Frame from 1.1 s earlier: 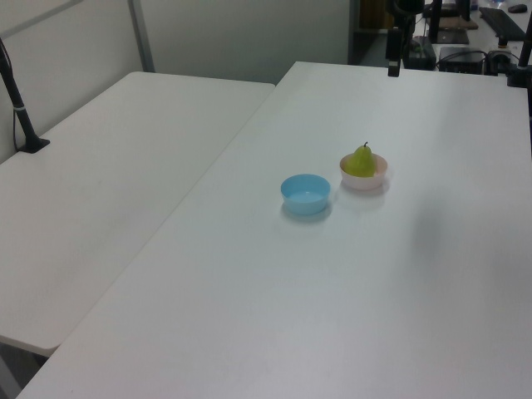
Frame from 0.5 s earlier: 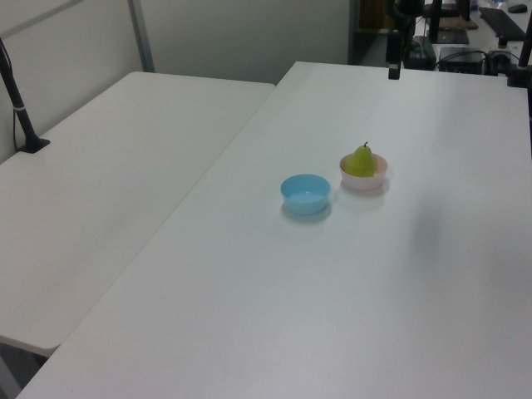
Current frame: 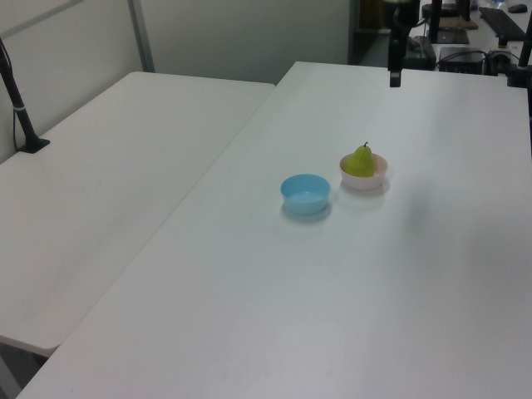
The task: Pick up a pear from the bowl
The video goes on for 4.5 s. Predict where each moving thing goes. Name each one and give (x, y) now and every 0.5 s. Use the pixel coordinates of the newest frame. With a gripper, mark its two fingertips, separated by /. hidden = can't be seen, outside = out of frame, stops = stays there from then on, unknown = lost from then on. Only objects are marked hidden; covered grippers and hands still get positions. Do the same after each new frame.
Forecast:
green pear: (361, 164) (361, 164) (361, 164) (361, 164) (361, 164) (369, 144) (375, 117) (382, 117) (381, 129) (381, 129)
gripper: (399, 69)/(395, 86) (381, 107)/(378, 125) (369, 136)/(366, 152) (363, 154)/(361, 170) (363, 156)/(361, 170) (372, 134)/(370, 148) (380, 108)/(376, 121) (388, 108)/(383, 121) (386, 115)/(380, 132) (381, 99)/(374, 118)

